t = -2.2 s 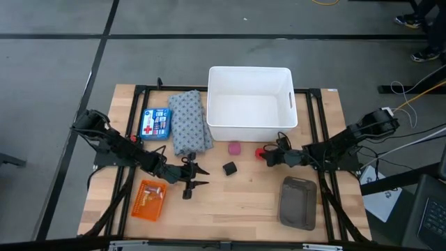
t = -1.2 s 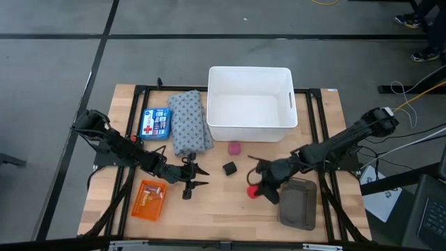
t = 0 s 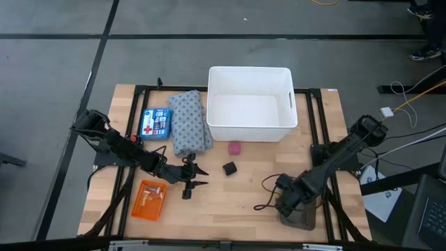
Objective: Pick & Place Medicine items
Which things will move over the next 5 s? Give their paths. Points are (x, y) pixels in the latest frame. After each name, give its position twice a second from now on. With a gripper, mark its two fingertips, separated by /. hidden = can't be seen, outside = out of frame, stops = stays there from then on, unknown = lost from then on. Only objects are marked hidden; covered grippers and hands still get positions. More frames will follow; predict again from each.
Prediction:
black bandage roll: (230, 168) (230, 168) (230, 168) (230, 168) (230, 168) (230, 168) (230, 168) (230, 168) (230, 167) (231, 163) (230, 157)
robot's left gripper: (207, 180)/(205, 187) (207, 180)/(205, 187) (207, 180)/(205, 187) (207, 180)/(205, 187) (207, 180)/(205, 187) (208, 171)/(208, 178) (217, 171)/(216, 177) (225, 169)/(224, 174) (228, 165)/(227, 169) (229, 164)/(229, 164) (226, 157)/(226, 157)
robot's right gripper: (290, 199)/(290, 199) (286, 197)/(289, 194) (289, 205)/(295, 197) (285, 198)/(291, 191) (255, 165)/(262, 157) (241, 167)/(248, 161) (241, 165)/(247, 158) (241, 168)/(248, 161) (241, 168)/(248, 160) (241, 167)/(248, 160) (237, 167)/(244, 158)

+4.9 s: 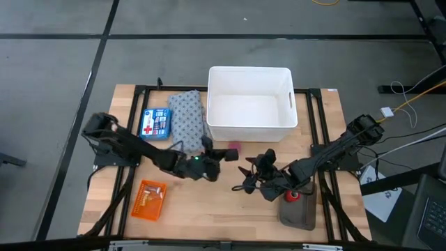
black bandage roll: (231, 155) (225, 164) (227, 165) (228, 166) (231, 167) (243, 169) (255, 170) (262, 172) hidden hidden hidden
robot's left gripper: (228, 157)/(228, 157) (221, 165)/(221, 165) (224, 165)/(224, 166) (225, 166)/(225, 167) (225, 167)/(225, 169) (222, 164)/(220, 170) (213, 160)/(212, 168) stops
robot's right gripper: (239, 167)/(245, 159) (234, 177)/(239, 165) (232, 180)/(236, 168) (227, 177)/(230, 165) (228, 172)/(228, 170) (232, 168)/(232, 168) (254, 171)/(254, 170) (268, 188)/(268, 188) (286, 211)/(286, 211) (298, 213)/(298, 212) (299, 209)/(300, 209)

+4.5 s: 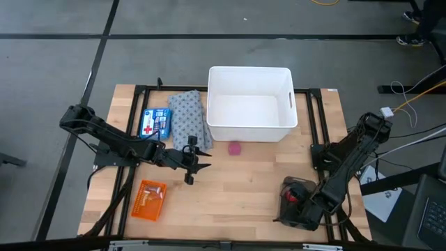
robot's right gripper: (298, 213)/(298, 212) (299, 209)/(300, 209) (301, 208)/(301, 208) (297, 208)/(302, 205) (299, 216)/(308, 211) (288, 206)/(296, 200) (262, 174)/(269, 168) (247, 165)/(253, 160) (246, 156)/(251, 152) (243, 150)/(248, 146) (238, 150)/(243, 147)

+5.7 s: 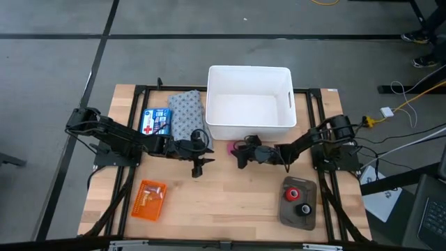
pink bandage roll: (233, 149) (230, 150) (225, 155) (215, 174) (221, 203) (236, 205) hidden hidden hidden hidden hidden
robot's right gripper: (232, 150)/(236, 147) (226, 152)/(230, 149) (225, 155)/(226, 154) (213, 176)/(213, 175) (218, 209)/(218, 209) (252, 208)/(252, 207) (280, 219)/(281, 219) (285, 220)/(285, 219) (285, 221)/(286, 220) (284, 222)/(290, 216) (283, 219)/(290, 212)

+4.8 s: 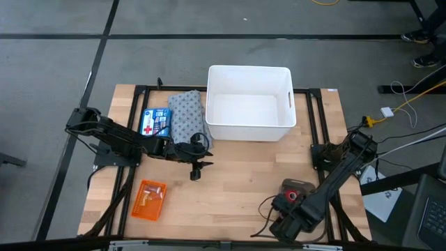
robot's left gripper: (213, 157)/(213, 164) (213, 157)/(213, 164) (201, 160)/(202, 166) (196, 149)/(198, 156) (196, 150)/(199, 162) (193, 149)/(196, 161) (188, 141)/(192, 152) (183, 137)/(188, 147) (184, 142)/(185, 143) (189, 146)/(189, 146) (195, 148)/(195, 148)
robot's right gripper: (282, 223)/(288, 216) (270, 205)/(276, 196) (248, 171)/(255, 162) (243, 165)/(251, 157) (244, 165)/(251, 158) (244, 166)/(251, 158) (244, 167)/(251, 159) stops

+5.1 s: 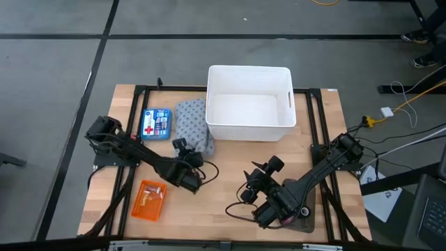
grey patterned cloth: (193, 128) (191, 125) (191, 123) (190, 115) (188, 106) (186, 97) (196, 84) (221, 82) (253, 89) (271, 97) (271, 92)
robot's left gripper: (195, 148)/(195, 148) (185, 134)/(185, 134) (186, 124)/(186, 124) (187, 117)/(187, 117) (181, 109)/(181, 109) (177, 89)/(177, 89) (187, 67)/(187, 67) (217, 54)/(217, 54) (246, 66)/(246, 66) (256, 67)/(256, 68) (251, 59)/(251, 59)

